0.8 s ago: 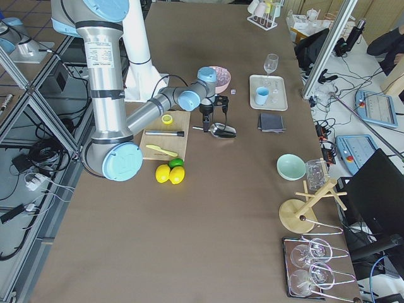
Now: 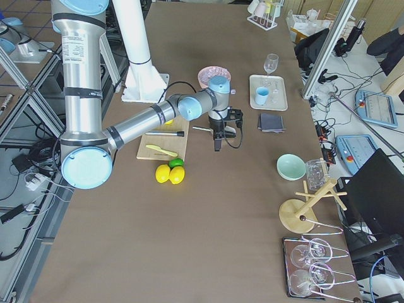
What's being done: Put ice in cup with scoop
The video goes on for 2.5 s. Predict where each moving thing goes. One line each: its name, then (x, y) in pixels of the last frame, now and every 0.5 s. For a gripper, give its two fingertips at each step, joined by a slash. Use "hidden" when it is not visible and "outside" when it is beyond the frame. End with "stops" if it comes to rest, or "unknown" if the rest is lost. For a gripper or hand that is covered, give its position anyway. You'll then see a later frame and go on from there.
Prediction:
robot's right gripper: (216, 137)/(217, 151) (218, 161)/(219, 179) (217, 189)/(217, 211) (214, 197)/(213, 220) stops

